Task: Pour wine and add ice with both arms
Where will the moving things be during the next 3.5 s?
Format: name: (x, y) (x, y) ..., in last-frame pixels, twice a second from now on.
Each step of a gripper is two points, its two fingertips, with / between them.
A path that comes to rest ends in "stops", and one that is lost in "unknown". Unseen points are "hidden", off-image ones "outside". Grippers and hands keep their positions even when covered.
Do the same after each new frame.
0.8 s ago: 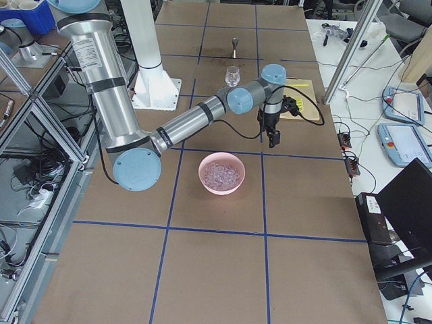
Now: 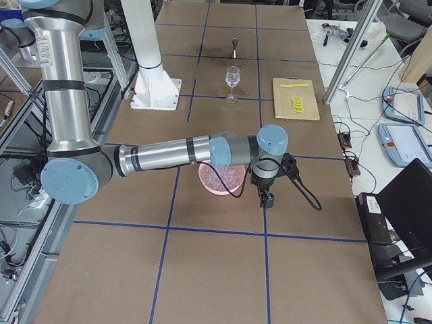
robot's right gripper: (253, 183)/(262, 204) (252, 194)/(260, 216) (253, 190)/(258, 213) (252, 190)/(256, 214) (248, 195)/(251, 219) (246, 202)/(244, 226) stops

